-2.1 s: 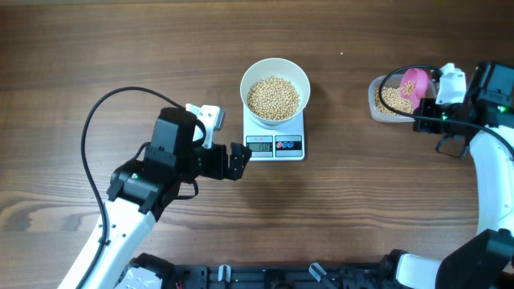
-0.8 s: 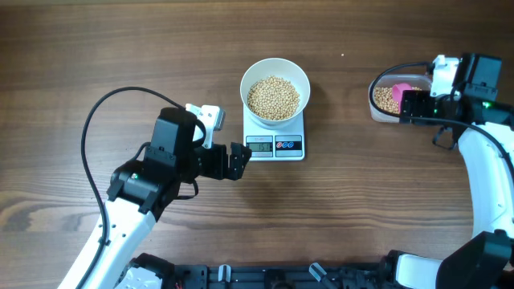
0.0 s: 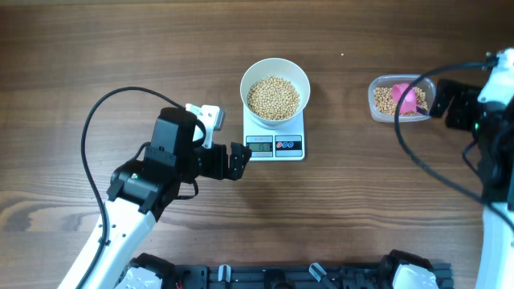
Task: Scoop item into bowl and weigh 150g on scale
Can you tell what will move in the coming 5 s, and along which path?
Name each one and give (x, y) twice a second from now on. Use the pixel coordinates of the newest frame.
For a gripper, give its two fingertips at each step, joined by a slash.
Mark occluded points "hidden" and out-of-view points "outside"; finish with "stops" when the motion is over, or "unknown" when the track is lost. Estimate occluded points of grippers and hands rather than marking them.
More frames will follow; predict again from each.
robot's right gripper: (439, 84)/(493, 92) (428, 123)/(479, 138) (387, 138)/(437, 140) (384, 140)/(434, 140) (379, 129)/(431, 119) (364, 144)/(411, 133) (358, 152)/(403, 142) stops

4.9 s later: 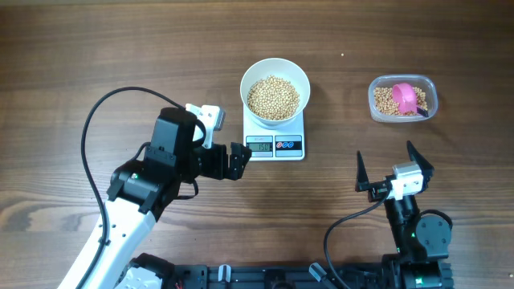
robot's left gripper: (214, 146)/(250, 153) (214, 146)/(250, 153) (214, 147)/(250, 154) (208, 142)/(245, 154) (171, 154)/(211, 164) (155, 157)/(196, 162) (151, 152)/(191, 156) (150, 151)/(192, 157) (146, 151)/(189, 156) (139, 152)/(182, 154) (139, 152)/(182, 154)

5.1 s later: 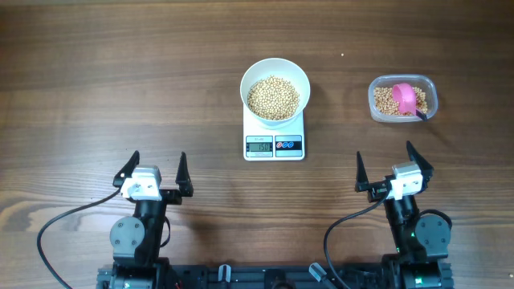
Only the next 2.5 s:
robot's right gripper: (360, 152)/(405, 142) (375, 148)/(422, 144) (380, 145)/(426, 146) stops

